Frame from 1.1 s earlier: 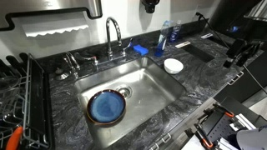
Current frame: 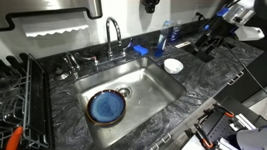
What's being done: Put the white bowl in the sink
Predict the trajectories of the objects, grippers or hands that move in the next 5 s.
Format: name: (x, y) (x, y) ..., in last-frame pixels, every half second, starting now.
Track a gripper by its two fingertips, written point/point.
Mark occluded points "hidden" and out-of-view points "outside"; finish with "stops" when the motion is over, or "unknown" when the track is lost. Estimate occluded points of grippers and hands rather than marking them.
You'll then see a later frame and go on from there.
white bowl: (174, 66) (174, 66) (174, 66) (174, 66) (174, 66) (174, 66) (174, 66) (174, 66) (174, 65) (172, 62) (166, 62)
gripper: (204, 52)/(193, 54) (188, 48)/(177, 49) (180, 51)/(169, 52) (177, 56)/(166, 57) (175, 60)/(165, 61) (174, 64)/(165, 66) (173, 67)/(164, 70) (170, 69)/(165, 71) (168, 69)/(166, 70) (165, 64)/(165, 64) (158, 62)/(158, 62)

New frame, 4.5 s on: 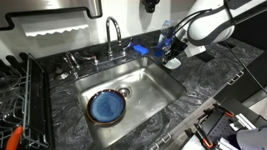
white bowl: (171, 62) (165, 62) (163, 64) (155, 72) (142, 85) (132, 95) (128, 101) (126, 100) (120, 100) (111, 103) (110, 103)
gripper: (165, 63)/(164, 64) (158, 62)/(157, 62) (156, 64)/(155, 64) (146, 72)/(146, 72) (134, 86)/(134, 86) (129, 96)/(128, 96) (126, 106)/(126, 106) (126, 101)/(126, 102) (120, 106)/(120, 107) (113, 109)/(114, 111) (112, 105)/(115, 114)

